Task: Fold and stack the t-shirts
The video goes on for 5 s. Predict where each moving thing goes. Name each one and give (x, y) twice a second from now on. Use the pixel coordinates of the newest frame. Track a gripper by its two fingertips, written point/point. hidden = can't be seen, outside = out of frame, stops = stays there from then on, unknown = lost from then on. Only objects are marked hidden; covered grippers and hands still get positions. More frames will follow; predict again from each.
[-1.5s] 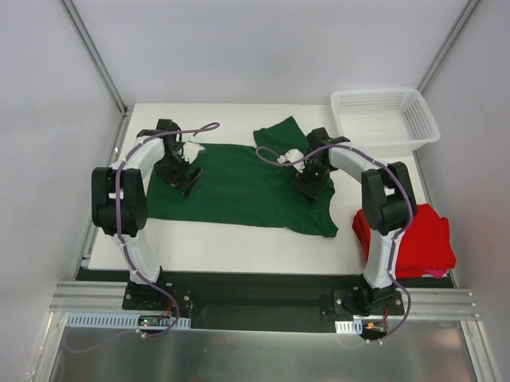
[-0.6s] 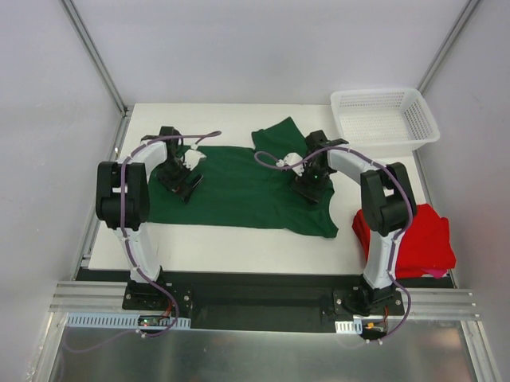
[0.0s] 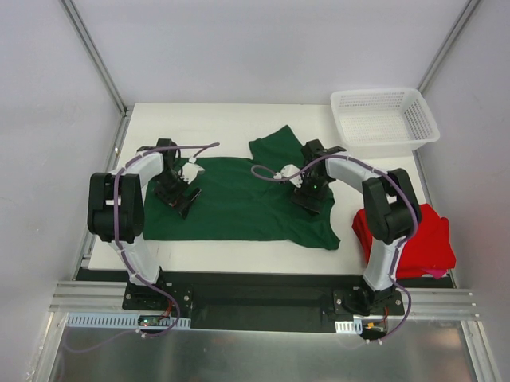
green t-shirt: (244, 194) (244, 198) (245, 201) (245, 203) (245, 204) stops
robot's left gripper: (168, 204)/(185, 217) (166, 210)/(183, 224) (166, 214)/(183, 229) (164, 210)/(181, 225) (163, 211)/(180, 226) (161, 220)/(179, 237) (162, 219)/(180, 235) (167, 204)/(185, 219) (170, 203)/(188, 219) stops
robot's right gripper: (311, 214)/(317, 194) (317, 225)/(322, 204) (317, 223)/(323, 202) (316, 217)/(322, 195) (316, 221)/(322, 200) (317, 221)/(322, 200) (315, 212)/(321, 191) (298, 196)/(305, 174) (281, 194)/(286, 171) (270, 194)/(276, 170) (279, 201)/(283, 179)

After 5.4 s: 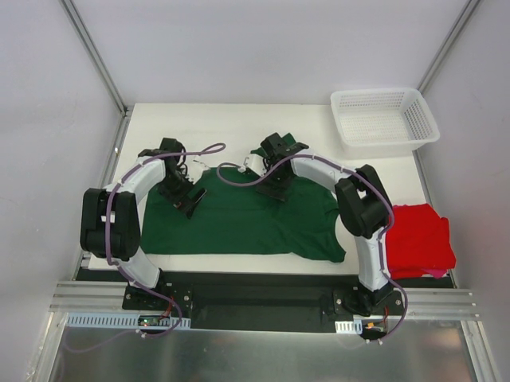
robot's left gripper: (173, 201)/(190, 217) (176, 200)/(193, 216) (181, 196)/(197, 213) (180, 195)/(196, 212) (187, 190)/(202, 208) (188, 189)/(202, 208) (193, 190)/(206, 210) stops
robot's right gripper: (277, 199)/(283, 177) (276, 190)/(284, 169) (289, 190)/(297, 168) (291, 183)/(299, 161) (318, 224)/(329, 206) (321, 239)/(330, 229) (326, 243)/(335, 235) (330, 246)/(338, 238) (335, 254)/(342, 246) (332, 253)/(335, 249) (337, 252)/(337, 252)

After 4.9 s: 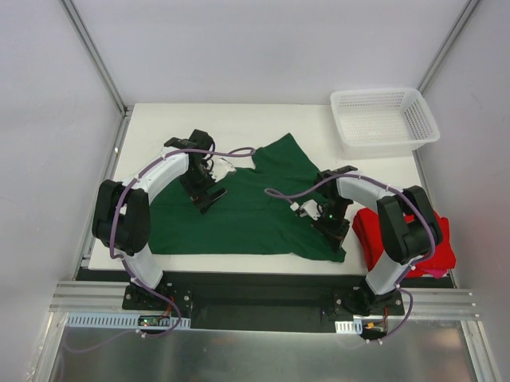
robot's left gripper: (191, 192)/(204, 213) (192, 193)/(204, 213) (192, 193)/(204, 213) (192, 192)/(205, 212) (193, 192)/(206, 212) (194, 192)/(207, 212) (194, 192)/(206, 212) (187, 176)/(202, 197) (169, 150)/(191, 161) (174, 156)/(195, 166) (174, 155)/(195, 165)
robot's right gripper: (336, 251)/(336, 251) (343, 246)/(343, 246) (342, 249)/(353, 232) (324, 213)/(338, 196) (315, 203)/(329, 185) (314, 190)/(325, 169) (313, 183)/(322, 161) (304, 150)/(319, 131) (290, 143)/(308, 131) (281, 136)/(298, 123) (279, 142)/(292, 125)

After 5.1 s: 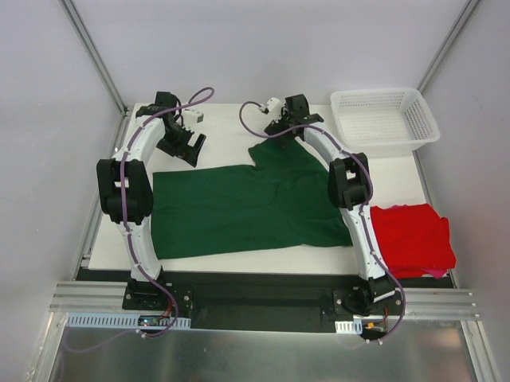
robot's left gripper: (174, 155)/(195, 165) (175, 155)/(196, 165) (179, 156)/(200, 167) (183, 157)/(202, 169) (186, 155)/(205, 168) (183, 173)/(201, 187) (179, 189)/(190, 210) (176, 194)/(180, 217) (175, 201)/(178, 225) (171, 197)/(173, 223) (170, 199)/(171, 225)
robot's right gripper: (280, 141)/(293, 124) (282, 137)/(294, 121) (285, 136)/(289, 130) (286, 135)/(286, 135) (285, 130)/(287, 128) (291, 148)/(306, 129) (311, 196)/(315, 175) (334, 227)/(329, 206) (332, 225)/(329, 201) (330, 228)/(326, 204) (337, 244)/(330, 220)

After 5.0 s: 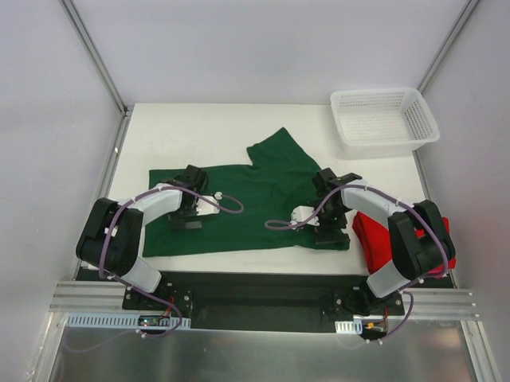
green t-shirt: (247, 201) (245, 210) (246, 213) (246, 213) (248, 215) (254, 222) (255, 225) stops
robot's left gripper: (170, 199)/(171, 225) (170, 211)/(170, 236) (176, 207)/(181, 232) (168, 205)/(178, 229) (161, 207)/(172, 231) (160, 200)/(172, 224) (161, 195)/(172, 219) (169, 174)/(182, 196) (170, 168)/(185, 187) (164, 175)/(180, 195) (164, 175)/(179, 195)
robot's right gripper: (337, 243)/(330, 219) (338, 249)/(330, 226) (336, 240)/(327, 218) (323, 241)/(317, 217) (324, 245)/(318, 220) (335, 265)/(325, 241) (337, 272)/(326, 249) (314, 190)/(323, 168) (305, 167)/(320, 151) (296, 159)/(310, 146) (298, 162)/(310, 150)

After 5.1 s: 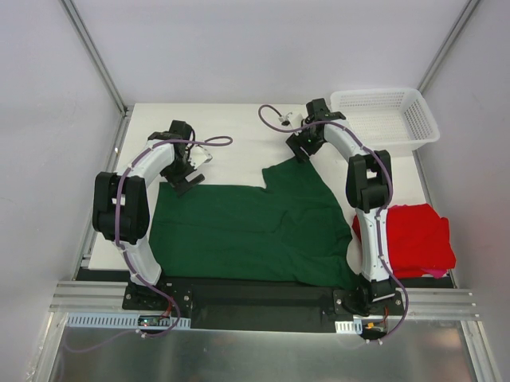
robot's left gripper: (164, 175)/(179, 196) (164, 176)/(179, 196) (164, 176)/(179, 196) (165, 177)/(180, 197) (165, 177)/(180, 197) (163, 175)/(178, 195) (153, 172)/(161, 194) (166, 173)/(163, 195) (165, 169)/(160, 187) stops

